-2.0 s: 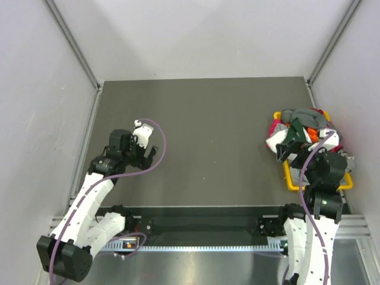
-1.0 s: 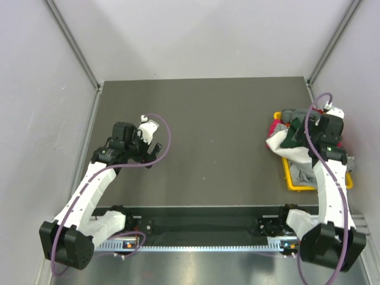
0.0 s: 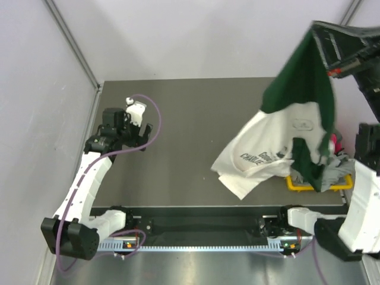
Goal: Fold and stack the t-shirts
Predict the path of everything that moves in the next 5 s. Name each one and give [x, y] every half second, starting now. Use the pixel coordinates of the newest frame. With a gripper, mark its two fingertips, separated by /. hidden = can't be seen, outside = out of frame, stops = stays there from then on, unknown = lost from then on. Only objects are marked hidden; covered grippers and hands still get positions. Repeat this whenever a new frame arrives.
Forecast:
white t-shirt with green sleeves: [283, 122] [200, 131] [204, 145] [205, 148] [198, 146] [191, 141] [192, 138] [190, 137] [188, 138] [184, 145] [181, 141]
robot's left gripper: [127, 132]/[146, 140] [121, 127]/[140, 134] [156, 148]/[168, 160] [173, 170]/[181, 183] [165, 163]/[165, 163] [134, 117]/[135, 117] [141, 132]/[150, 140] [144, 154]/[150, 158] [141, 156]/[141, 156] [88, 127]/[88, 127] [85, 122]/[85, 122]
robot's right gripper: [312, 19]/[312, 19] [204, 44]/[204, 44] [222, 91]/[240, 92] [214, 163]/[230, 159] [223, 165]/[223, 165] [229, 154]/[233, 155] [206, 153]/[222, 148] [201, 168]/[208, 165] [211, 156]/[211, 156] [243, 133]/[243, 133] [249, 111]/[249, 111]

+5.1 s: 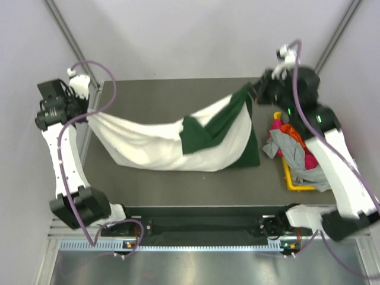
white t-shirt with green sleeves: [182, 136] [173, 93] [187, 118] [188, 127] [188, 127] [188, 128] [190, 134] [191, 137] [191, 136] [192, 136] [192, 133]
robot's left gripper: [85, 113]/[85, 113] [50, 38]/[50, 38] [106, 132]/[106, 132] [117, 161]/[117, 161] [115, 161]/[123, 167] [119, 161]/[127, 169] [122, 160]/[129, 169] [129, 163]/[134, 172] [130, 172]/[134, 181] [126, 172]/[126, 172] [119, 152]/[119, 152]
robot's right gripper: [247, 88]/[247, 88] [272, 8]/[272, 8] [249, 121]/[249, 121] [243, 116]/[248, 118] [221, 148]/[239, 146] [217, 171]/[224, 171] [233, 179]/[234, 179] [248, 179]/[248, 179] [252, 176]/[252, 176] [251, 180]/[251, 180] [246, 167]/[247, 167]

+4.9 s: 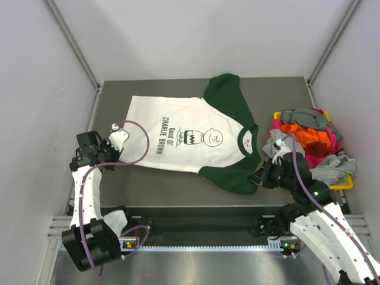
white t-shirt with green sleeves: [192, 135] [191, 128] [191, 126] [191, 126] [191, 126] [189, 131] [188, 142] stops
robot's left gripper: [117, 160]/[117, 160] [132, 139]/[132, 139] [131, 137]/[131, 137] [123, 131]/[131, 136] [128, 145]/[134, 152] [129, 157]/[129, 157] [124, 171]/[129, 177] [178, 144]/[182, 155] [169, 126]/[177, 132] [123, 122]/[133, 122] [119, 117]/[128, 116]
robot's right gripper: [250, 176]/[250, 176] [243, 141]/[243, 141] [243, 131]/[244, 131] [247, 139]/[260, 140] [247, 163]/[251, 164] [254, 163]/[254, 163] [251, 171]/[263, 174] [251, 149]/[259, 150] [246, 134]/[258, 135] [231, 93]/[242, 96] [226, 94]/[231, 97]

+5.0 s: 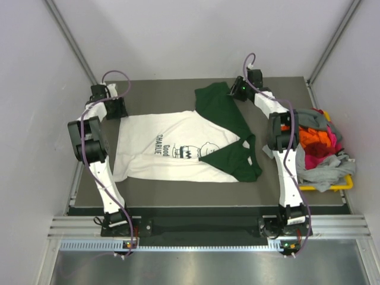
white t-shirt with green sleeves: [188, 142] [188, 142] [188, 143] [188, 144] [187, 148] [186, 154] [186, 156] [186, 156] [186, 156] [186, 151] [186, 150]
robot's left gripper: [119, 117]/[128, 116] [129, 117]/[130, 117] [116, 118]/[123, 117] [122, 118]/[126, 117] [125, 124]/[125, 124] [118, 130]/[118, 130] [117, 132]/[117, 132] [105, 128]/[116, 131] [116, 132]/[130, 135] [124, 149]/[124, 149] [123, 171]/[129, 175]
robot's right gripper: [226, 94]/[231, 97] [226, 96]/[226, 96] [223, 87]/[223, 87] [224, 94]/[224, 94] [231, 110]/[231, 110] [241, 150]/[241, 150] [242, 157]/[242, 157] [242, 139]/[257, 142] [242, 136]/[251, 137] [235, 119]/[235, 119] [225, 97]/[235, 100]

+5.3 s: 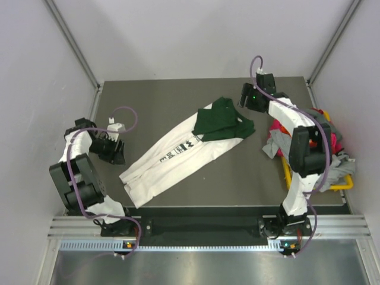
white t-shirt with green sleeves: [186, 150] [187, 148] [193, 140] [194, 140] [195, 141] [198, 142] [200, 143] [200, 144] stops
robot's left gripper: [118, 160]/[126, 163] [123, 158]/[131, 161] [143, 158]/[150, 163] [144, 167]/[151, 172] [158, 178]/[158, 178] [167, 188]/[169, 194] [158, 176]/[162, 185] [158, 172]/[163, 182] [168, 176]/[170, 185] [148, 153]/[155, 160] [142, 151]/[149, 157]
robot's right gripper: [239, 105]/[252, 108] [246, 129]/[246, 129] [232, 93]/[235, 95] [244, 86]/[253, 91] [236, 97]/[236, 97] [229, 86]/[236, 93] [221, 129]/[234, 133] [211, 191]/[211, 191] [221, 194]/[228, 195] [189, 187]/[200, 183] [176, 198]/[184, 192]

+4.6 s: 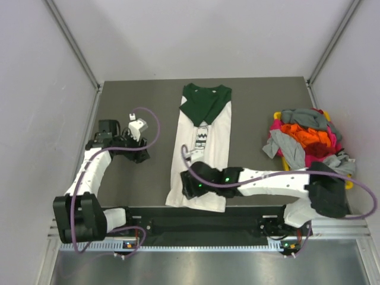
white t-shirt with green sleeves: [201, 147] [201, 147] [202, 147] [202, 147] [202, 147] [202, 147] [203, 144] [203, 132] [203, 125] stops
robot's left gripper: [144, 151]/[151, 157] [142, 152]/[149, 157] [143, 152]/[150, 157] [166, 165]/[169, 175] [174, 193]/[171, 205] [178, 198]/[172, 211] [177, 202]/[177, 202] [177, 151]/[177, 151] [179, 128]/[179, 128] [179, 123]/[182, 127] [167, 112]/[173, 117]
robot's right gripper: [184, 191]/[194, 186] [177, 198]/[184, 193] [185, 200]/[190, 198] [197, 202]/[205, 200] [197, 192]/[206, 192] [219, 201]/[227, 203] [222, 202]/[222, 202] [225, 151]/[226, 151] [226, 133]/[226, 133] [228, 129]/[235, 130] [229, 128]/[242, 129]

